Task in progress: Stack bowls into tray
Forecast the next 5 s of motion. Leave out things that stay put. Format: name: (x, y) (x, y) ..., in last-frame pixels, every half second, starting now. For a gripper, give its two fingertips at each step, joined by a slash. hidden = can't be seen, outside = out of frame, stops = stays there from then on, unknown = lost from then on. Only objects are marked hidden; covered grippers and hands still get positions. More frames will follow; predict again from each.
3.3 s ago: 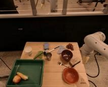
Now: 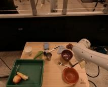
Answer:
robot's right gripper: (82, 68)/(75, 57) (83, 70)/(74, 59) (82, 71)/(73, 61) (82, 71)/(72, 61) (80, 66)/(69, 59) (78, 63)/(68, 57) (78, 61)/(68, 56) (75, 59)/(71, 57) (74, 58)/(73, 58) (74, 58)/(73, 57) (73, 57)/(73, 57)

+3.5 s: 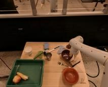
dark purple bowl: (67, 55) (67, 56) (67, 57) (67, 57) (67, 58) (68, 59) stops
robot's right gripper: (75, 59)/(71, 57) (74, 58)/(73, 58) (74, 58)/(73, 57) (73, 57)/(73, 57) (75, 58)/(71, 56) (76, 61)/(70, 59) (77, 63)/(71, 60) (79, 65)/(69, 62) (79, 66)/(68, 62) (79, 67)/(68, 63) (75, 65)/(70, 63)

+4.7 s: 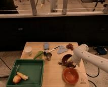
dark purple bowl: (68, 60) (67, 59) (66, 59) (66, 60) (68, 62) (72, 66) (75, 69) (74, 75) (72, 75) stops
terracotta bowl: (71, 76) (71, 76) (71, 76) (71, 76) (71, 76) (71, 76) (71, 76) (73, 75) (72, 75) stops
robot's right gripper: (78, 67)/(68, 63) (75, 64)/(71, 63) (72, 63)/(72, 62) (72, 63)/(71, 63) (74, 67)/(74, 67) (81, 72)/(79, 71) (85, 77)/(76, 72) (86, 79)/(74, 73) (84, 80)/(73, 74) (83, 80)/(72, 74) (80, 79)/(73, 75)

